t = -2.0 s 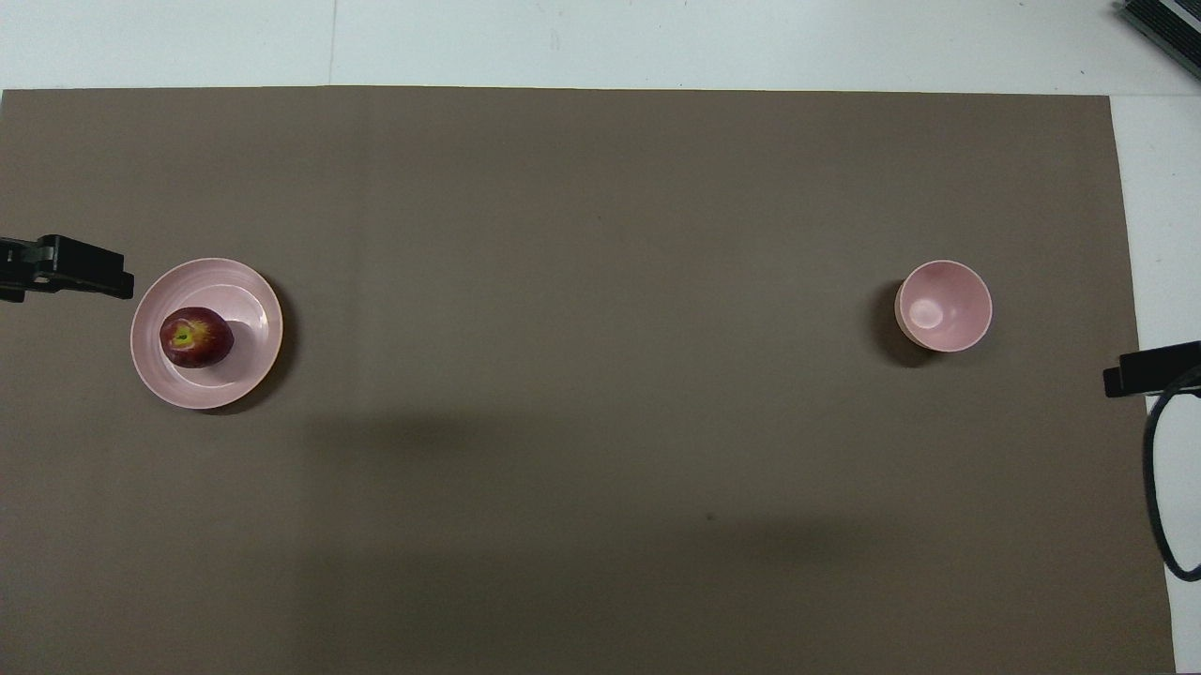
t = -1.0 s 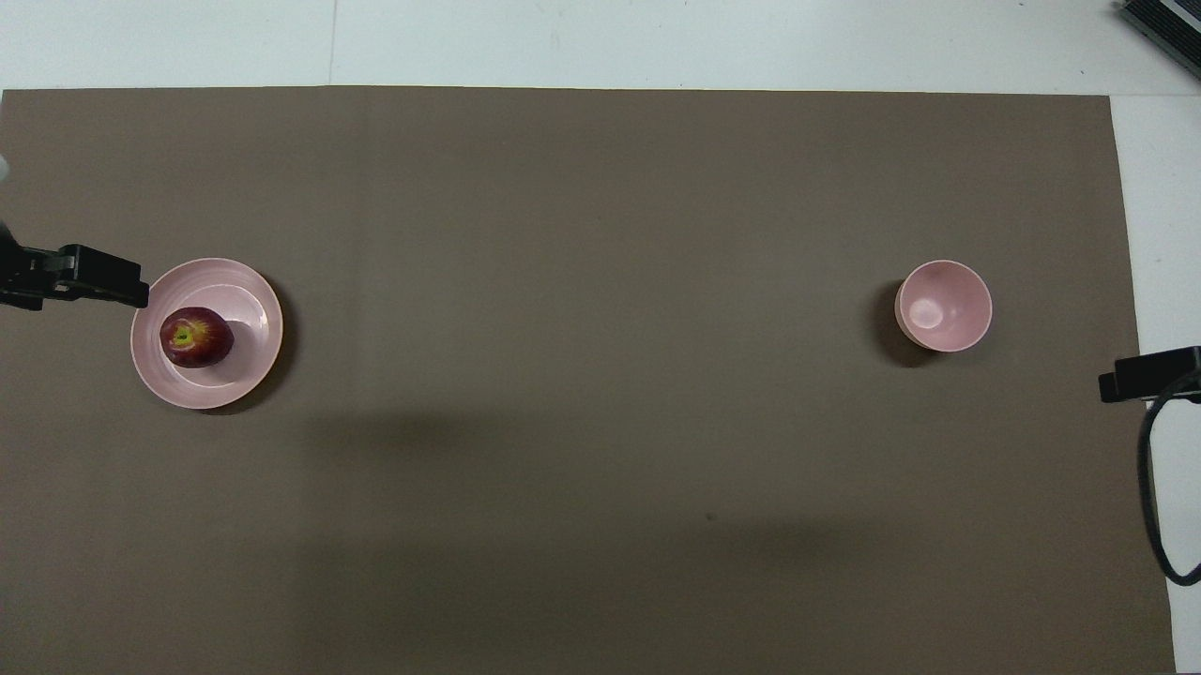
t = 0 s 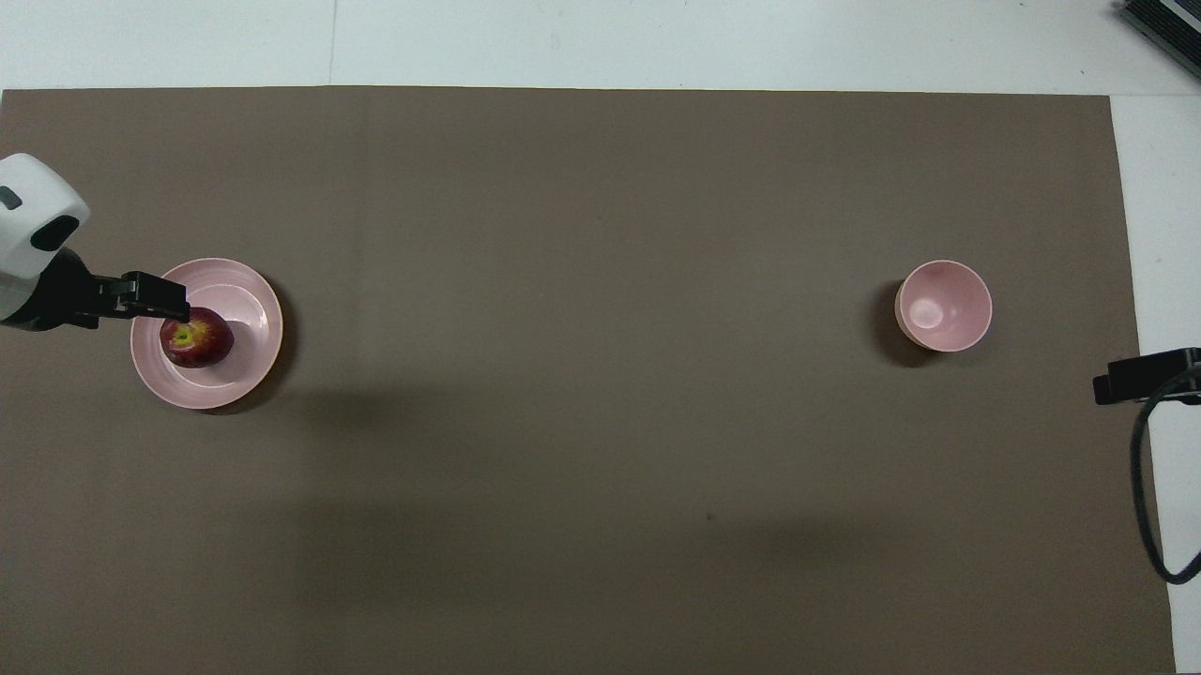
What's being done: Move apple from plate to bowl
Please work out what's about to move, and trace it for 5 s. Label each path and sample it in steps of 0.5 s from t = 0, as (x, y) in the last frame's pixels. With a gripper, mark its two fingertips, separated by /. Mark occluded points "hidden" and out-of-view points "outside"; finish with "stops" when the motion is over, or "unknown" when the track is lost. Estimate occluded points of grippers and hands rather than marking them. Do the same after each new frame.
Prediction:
red apple: (195, 337) (195, 337) (195, 337) (195, 337) (195, 337) (192, 337) (158, 297) (144, 273) (151, 264) (188, 278) (226, 287)
robot's left gripper: (211, 326)/(133, 332) (223, 340)/(155, 346) (251, 331)/(184, 340) (256, 339)/(190, 345) (243, 342)/(192, 345) (227, 325)/(174, 330) (204, 291)/(147, 294) (202, 268)/(137, 264) (209, 268)/(144, 263) (251, 280)/(190, 289) (330, 278)/(281, 315)
robot's right gripper: outside/(1105, 390) outside/(1105, 390) outside/(1105, 390) outside/(1105, 390) outside/(1105, 390) outside/(1105, 390) outside/(1111, 379) (1161, 348)/(1064, 364) (987, 336)/(916, 335) (906, 332)/(848, 317) (847, 328)/(800, 297)

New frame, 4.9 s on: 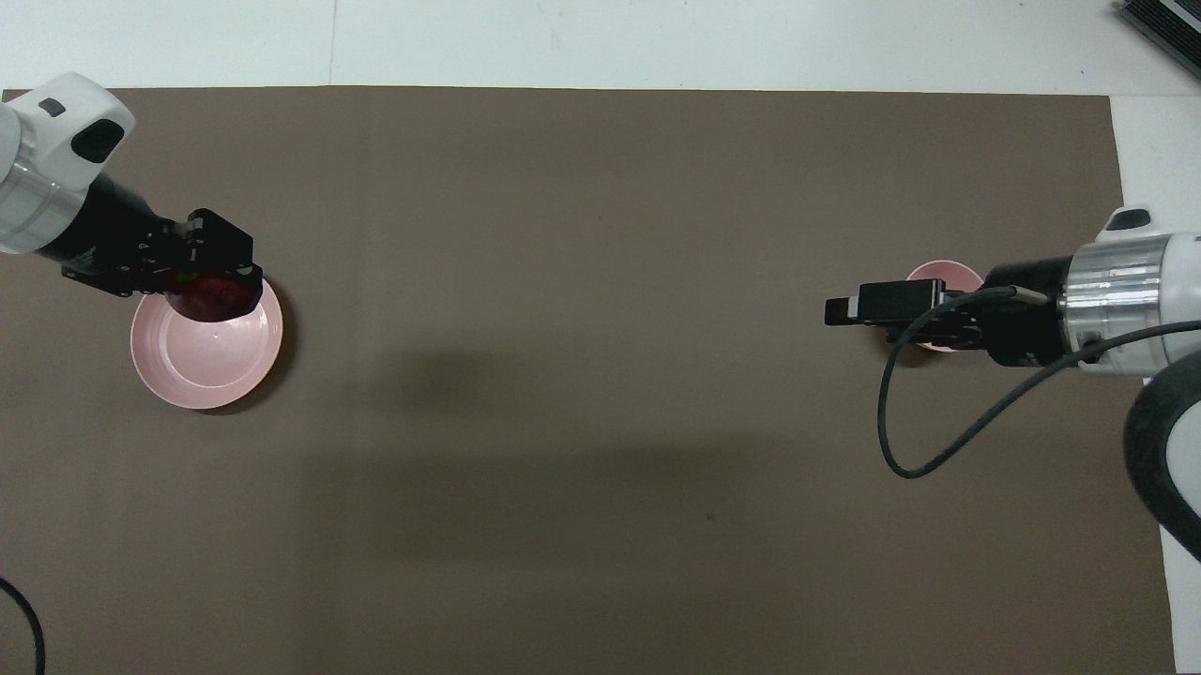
red apple: (214, 285) (270, 296) (399, 305) (486, 333) (550, 320) (638, 309) (668, 301) (617, 277) (649, 303) (708, 336) (736, 352)
robot's left gripper: (315, 280)/(264, 311) (392, 272)/(352, 324) (465, 288)/(433, 353) (550, 309)/(520, 380) (569, 275)/(547, 354) (665, 264)/(655, 347) (689, 251)/(686, 332) (631, 237)/(625, 314) (690, 273)/(689, 351) (737, 301)/(736, 383) (751, 309)/(751, 392)
robot's right gripper: (856, 329)/(806, 302) (807, 330)/(776, 277) (756, 348)/(731, 278) (715, 368)/(688, 290) (724, 399)/(694, 343) (726, 387)/(697, 346) (720, 382)/(692, 340) (729, 367)/(703, 323) stops

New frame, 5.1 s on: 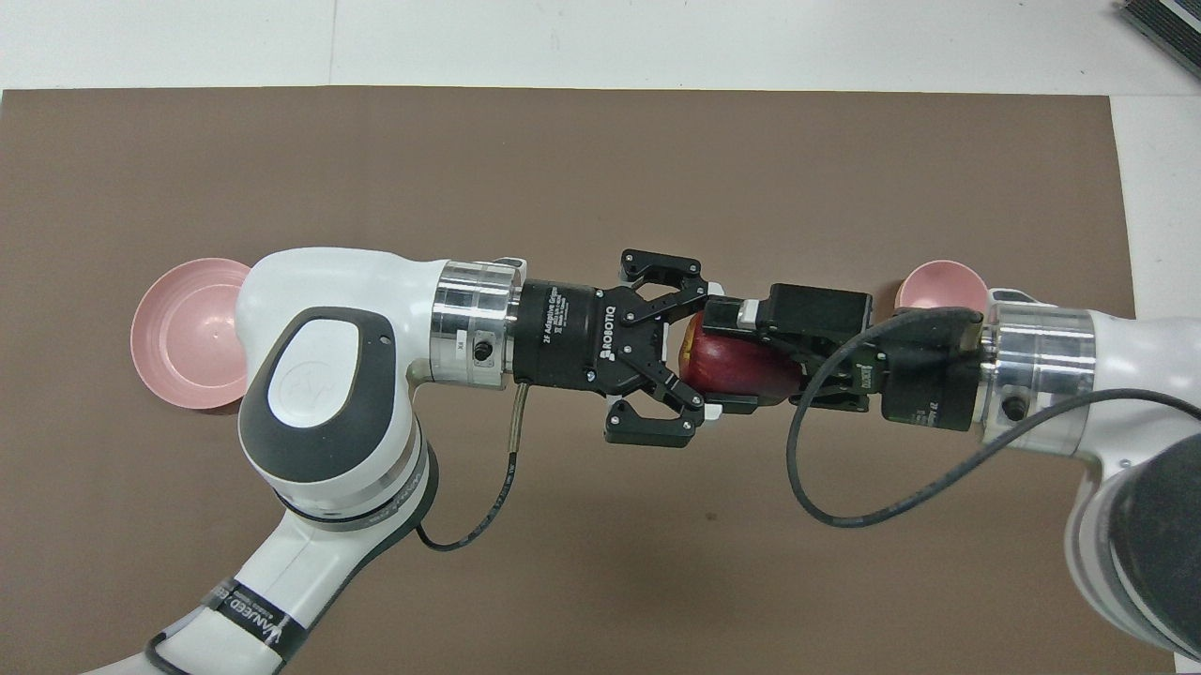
red apple: (739, 354) (732, 362) (737, 362) (859, 356) (934, 322) (958, 294) (958, 288) (947, 304) (942, 313) stops
robot's left gripper: (751, 309)/(751, 392) (745, 310)/(743, 413) (668, 318)/(655, 418) (577, 316)/(546, 415) (522, 290)/(478, 384) (413, 257)/(353, 335) (335, 263)/(260, 317) (247, 265)/(163, 298) (144, 288)/(48, 300) (149, 309)/(50, 308) (121, 350)/(18, 350)
robot's right gripper: (729, 365)/(704, 317) (721, 366)/(698, 320) (762, 354)/(737, 311) (882, 357)/(830, 335) (955, 324)/(891, 328) (1001, 270)/(936, 287) (996, 278)/(934, 294) (991, 289)/(932, 305) (986, 300)/(928, 316) (993, 298)/(925, 317) (1003, 289)/(932, 307)

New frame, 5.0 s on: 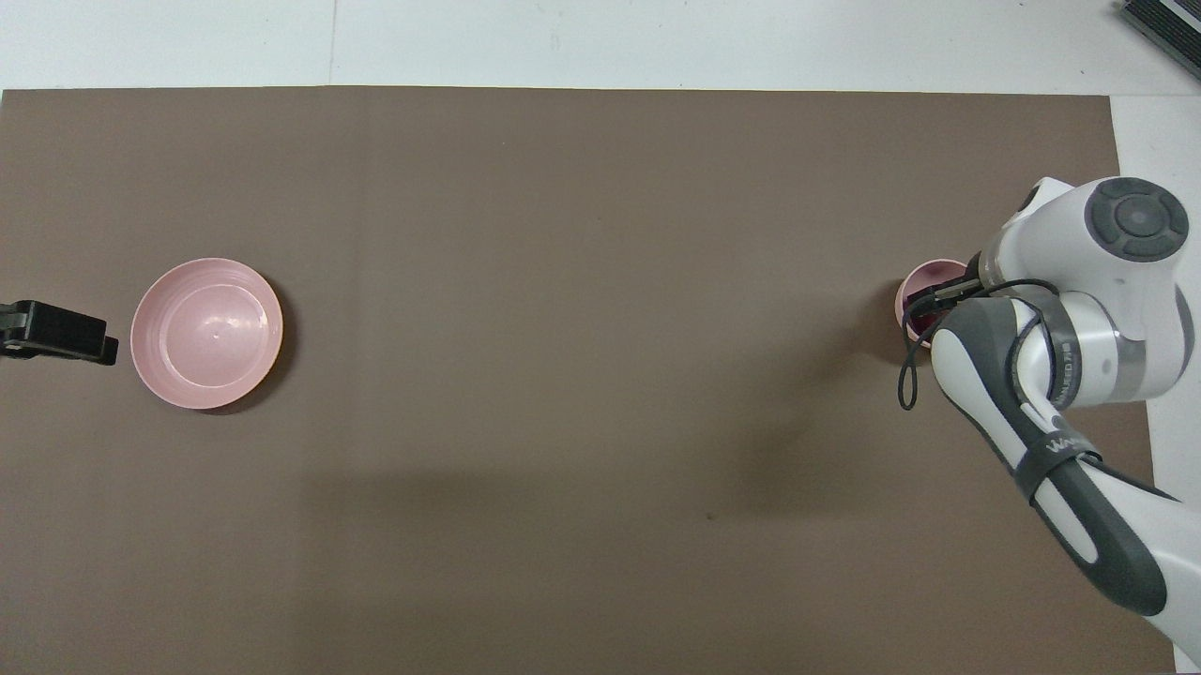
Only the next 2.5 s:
robot's right gripper: (1002, 289)/(931, 307) (1056, 297)/(971, 306) (1099, 329)/(1005, 328) (1107, 345)/(1006, 342) outside/(1094, 362) outside/(1093, 376)

